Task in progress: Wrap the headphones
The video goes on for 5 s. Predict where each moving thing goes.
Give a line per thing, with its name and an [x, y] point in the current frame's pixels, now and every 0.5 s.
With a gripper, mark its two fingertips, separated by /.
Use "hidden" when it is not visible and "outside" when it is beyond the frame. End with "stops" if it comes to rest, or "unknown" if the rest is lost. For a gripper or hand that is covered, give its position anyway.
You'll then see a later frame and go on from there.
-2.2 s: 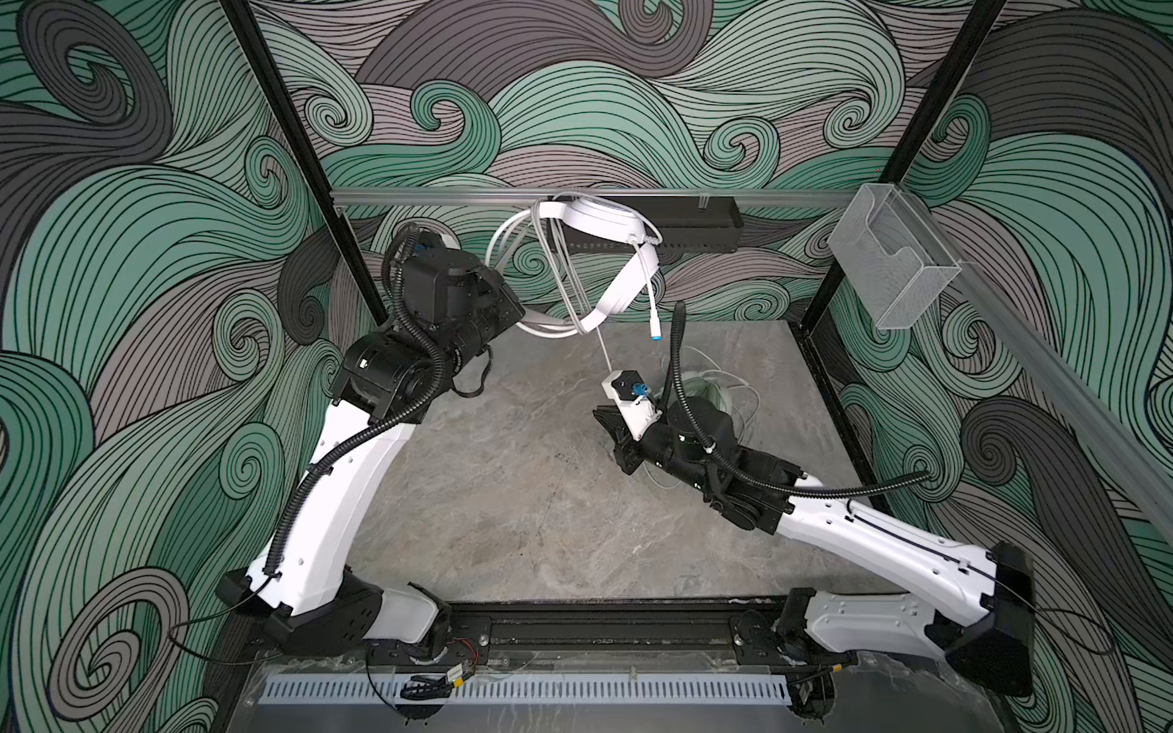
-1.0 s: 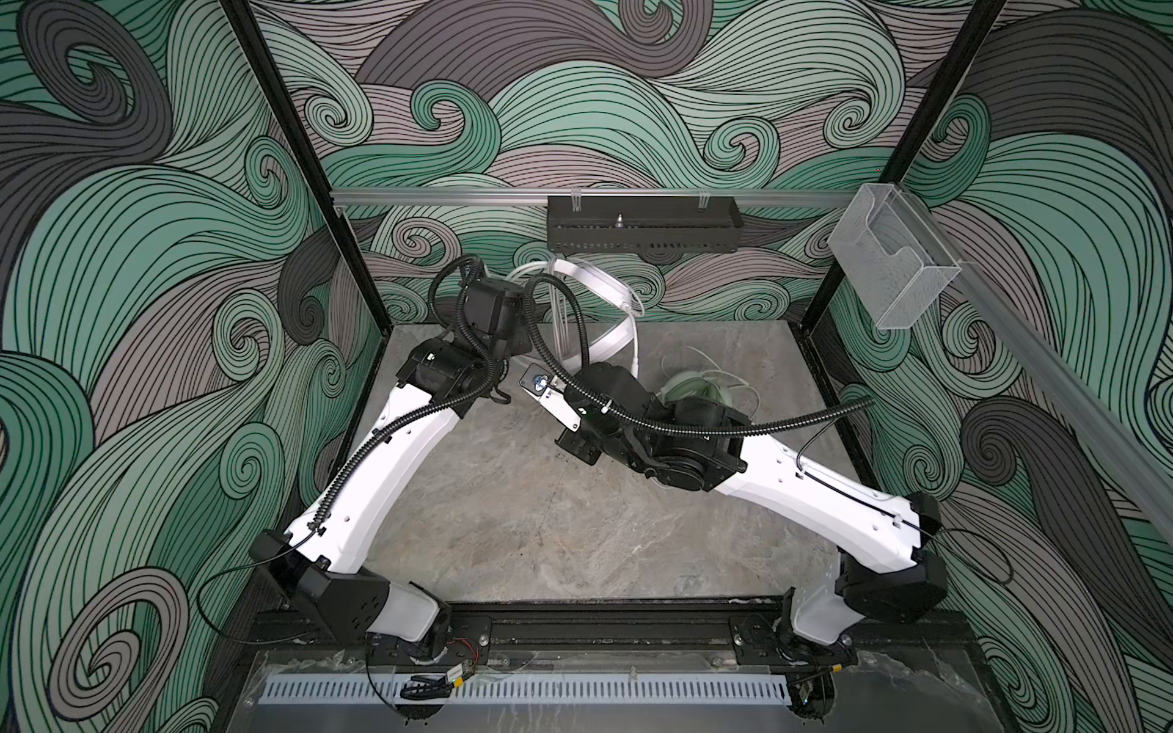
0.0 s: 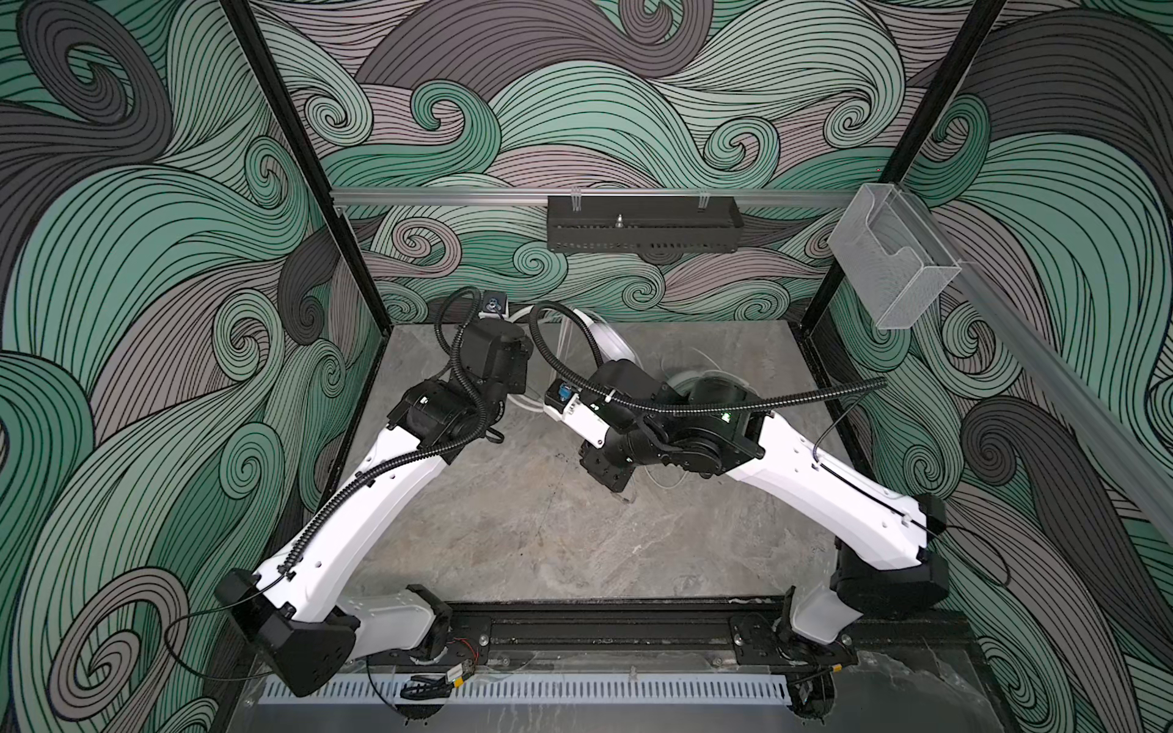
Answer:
white headphones: [574, 361] [579, 361] [568, 399] [568, 444] [576, 472] [581, 476] [577, 472] [561, 451] [555, 438] stops
robot's left gripper: [495, 347]/[497, 347] [508, 345]/[510, 345] [495, 402]/[496, 402] [504, 449]/[506, 449] [513, 470]/[514, 470] [518, 472]/[520, 472] [518, 472]/[520, 471] [504, 458]/[505, 457] stops
robot's right gripper: [583, 455]/[586, 451] [601, 462]/[604, 458] [597, 484]/[600, 480] [594, 512]/[597, 509] [592, 522]/[594, 519] [585, 508]/[589, 501] [606, 534]/[612, 524] [599, 527]/[603, 521] [594, 535]/[604, 520] [628, 559]/[644, 534] [632, 569]/[650, 543]

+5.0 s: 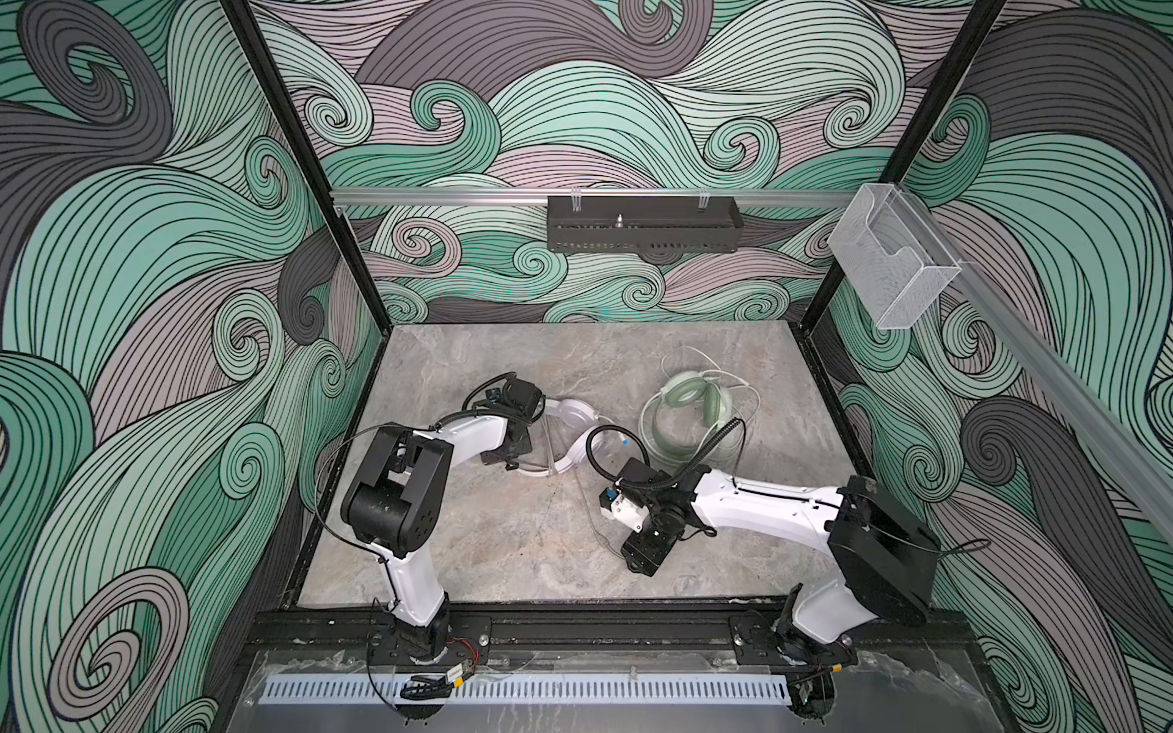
white headphones: [554, 438] [541, 434] [532, 431] [531, 431] [535, 435] [540, 418] [548, 383] [553, 374] [555, 368] [574, 409] [581, 456]
robot's left gripper: [501, 451]/[502, 451] [487, 449]/[488, 449] [477, 447]/[478, 447] [477, 447]/[479, 447] [483, 453]/[485, 452] [483, 452]/[484, 452] [493, 400]/[495, 400] [498, 392]/[499, 391] [498, 386]/[500, 385] [521, 407]/[522, 407] [529, 433]/[531, 434]
robot's right gripper: [632, 569]/[650, 543] [633, 569]/[646, 547] [638, 558]/[643, 550] [638, 558]/[639, 557] [617, 530]/[617, 528] [605, 533]/[606, 532] [602, 549]/[602, 547] [605, 561]/[605, 559] [578, 531]/[579, 529] [576, 444]/[577, 442] [612, 429]/[613, 427]

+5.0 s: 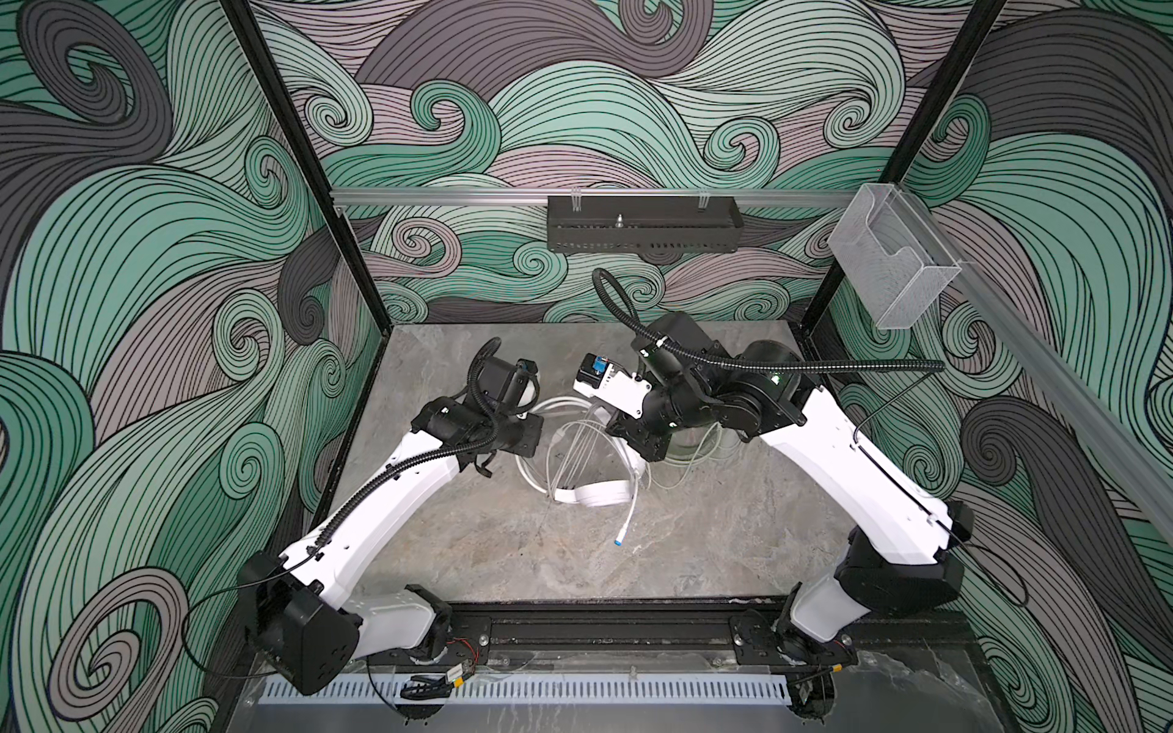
white headphones: [581, 454] [588, 480] [588, 486] [583, 487] [565, 454] [552, 413] [542, 389] [534, 396] stops
robot's left gripper: [529, 432]/[531, 432] [542, 449]/[543, 450] [543, 452]/[544, 453] [539, 457]/[540, 458] [510, 437]/[512, 438] [500, 390]/[502, 390] [493, 389]/[494, 389] [487, 403]/[488, 403] [475, 418]/[493, 415] [456, 400]/[489, 394] [525, 433]/[561, 437]
robot's right gripper: [610, 430]/[611, 429] [622, 411]/[623, 409] [647, 419]/[648, 417] [633, 433]/[643, 419] [647, 403]/[669, 387] [659, 400]/[696, 377] [658, 411]/[696, 388] [648, 418]/[685, 394] [649, 412]/[687, 388] [649, 410]/[688, 385] [672, 396]/[712, 386]

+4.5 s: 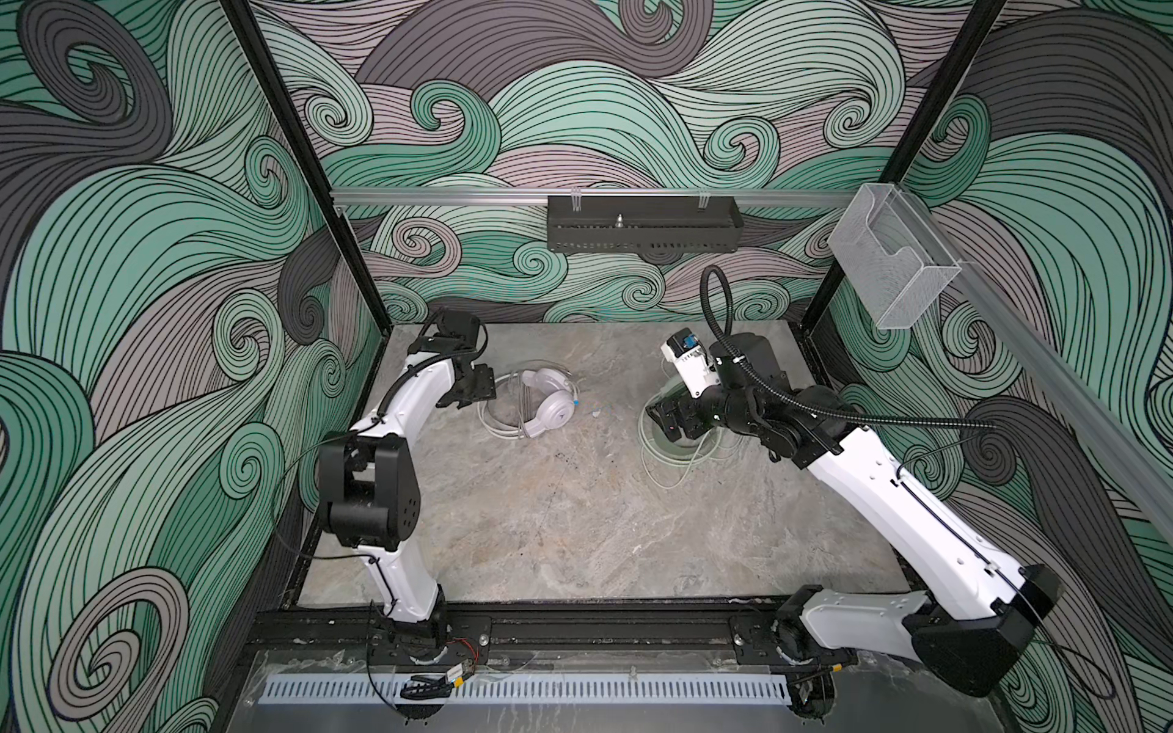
green headphones: [689, 414] [689, 414] [689, 414] [678, 428] [658, 451] [630, 477] [629, 478] [631, 478] [635, 478] [636, 478] [662, 449]
robot's left gripper: [455, 400]/[489, 395] [532, 437]/[568, 442] [568, 472]/[605, 477] [556, 473]/[592, 477] [548, 474]/[584, 477] [523, 491]/[562, 490] [534, 510]/[577, 501] [571, 501]/[611, 487] [579, 510]/[603, 500] [583, 507]/[586, 506] [597, 451]/[600, 450]
robot's right gripper: [649, 410]/[689, 385] [675, 397]/[714, 388] [645, 429]/[679, 418] [644, 457]/[674, 446] [638, 470]/[657, 463] [582, 500]/[601, 495] [642, 459]/[670, 449] [669, 466]/[705, 444] [667, 487]/[704, 452] [677, 479]/[716, 450] [688, 482]/[727, 456]

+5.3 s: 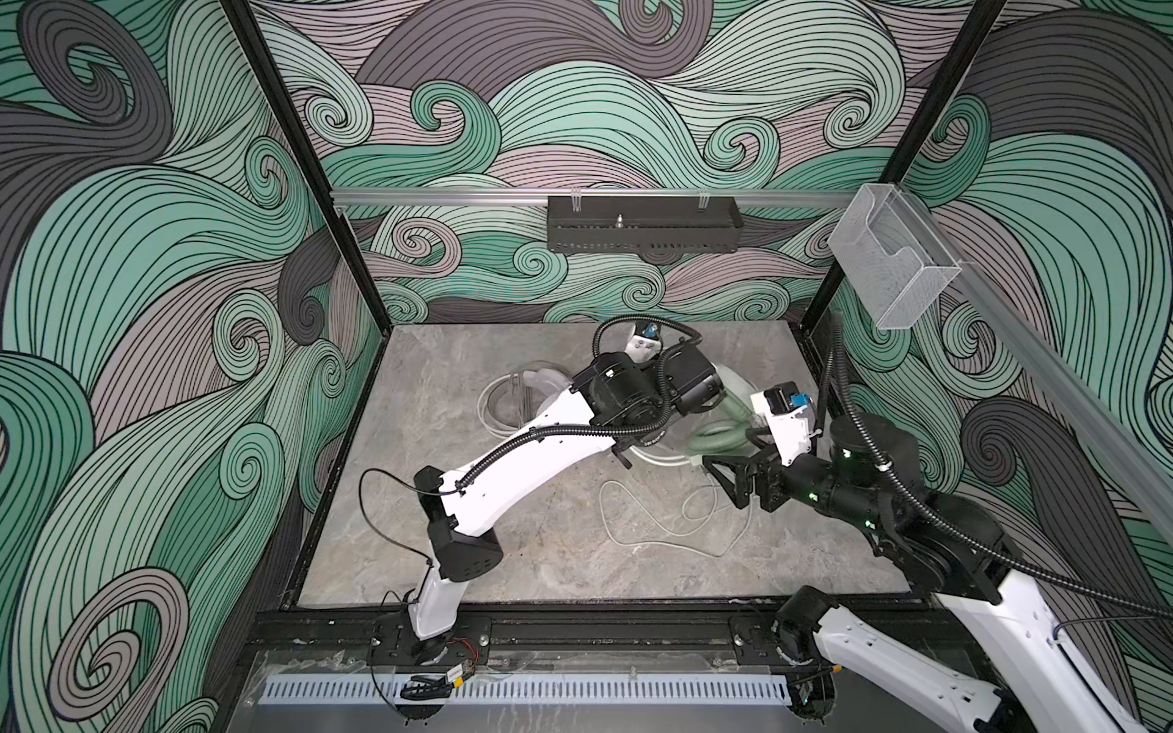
green headphones: [691, 414] [632, 427] [614, 424] [609, 428] [608, 430] [602, 424] [597, 430] [615, 461] [626, 485] [633, 492] [642, 457]
robot's left gripper: [615, 386]/[618, 387] [561, 379]/[564, 380] [540, 369]/[542, 371] [549, 374]/[551, 376] [541, 370]/[544, 372] [533, 367]/[536, 368] [528, 387]/[530, 388] [556, 416]/[558, 418] [570, 440]/[572, 441] [574, 445]/[576, 446] [572, 398]/[575, 399]
robot's right gripper: [703, 459]/[744, 434] [725, 461]/[767, 422] [705, 476]/[738, 431] [683, 489]/[706, 440] [661, 479]/[678, 443] [674, 448]/[675, 446] [710, 387]/[712, 385] [663, 385]/[664, 383] [647, 393]/[658, 366] [652, 375]/[683, 333] [703, 382]/[745, 361]

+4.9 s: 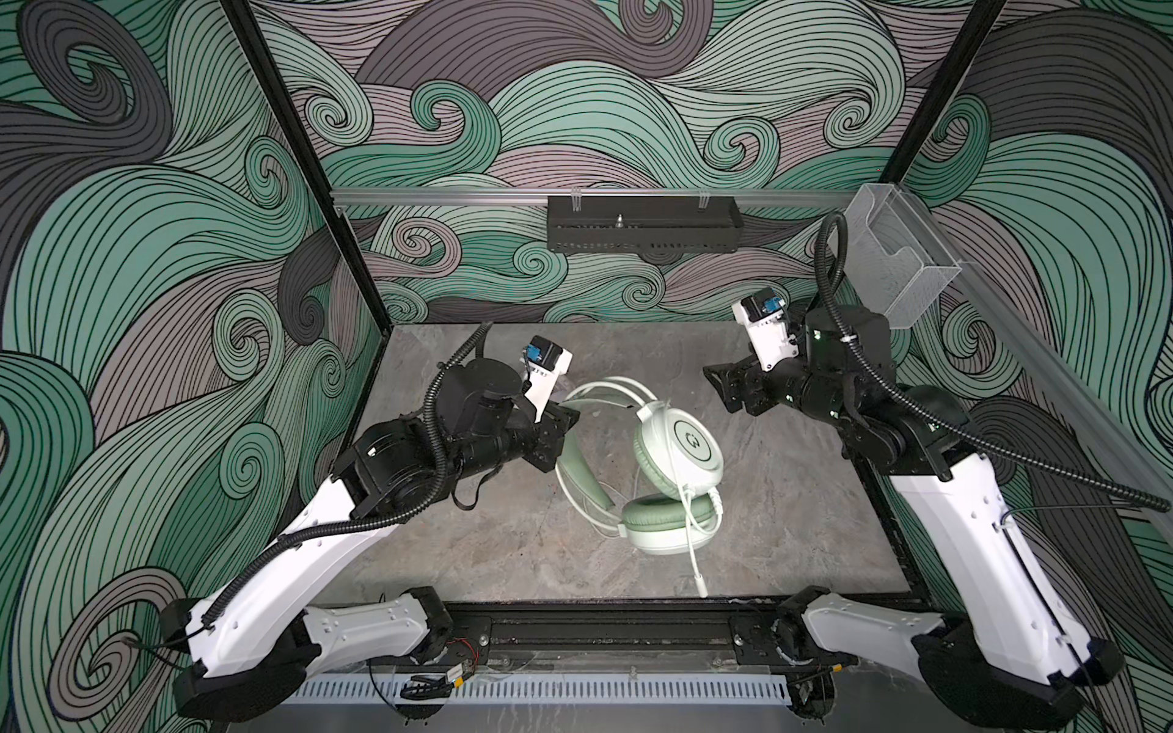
green headphones: [642, 467] [645, 416] [648, 410] [651, 406] [651, 408] [650, 416] [652, 432] [659, 423] [667, 402] [677, 377] [691, 359]
robot's left gripper: [575, 415]/[577, 416] [568, 379]/[571, 379] [570, 378]/[573, 379] [574, 374]/[577, 374] [578, 374]/[580, 374] [574, 385]/[577, 386] [577, 400]/[580, 401] [585, 382]/[587, 383] [596, 371]/[598, 371] [604, 345]/[606, 346] [611, 330]/[614, 330]
robot's right gripper: [707, 370]/[750, 347] [687, 423]/[718, 395] [672, 451]/[690, 417] [657, 446]/[664, 430] [660, 445]/[661, 443] [707, 388]/[709, 386] [710, 380]/[712, 378] [710, 388]/[712, 386] [704, 398]/[714, 387] [680, 422]/[703, 395] [666, 435]/[688, 406]

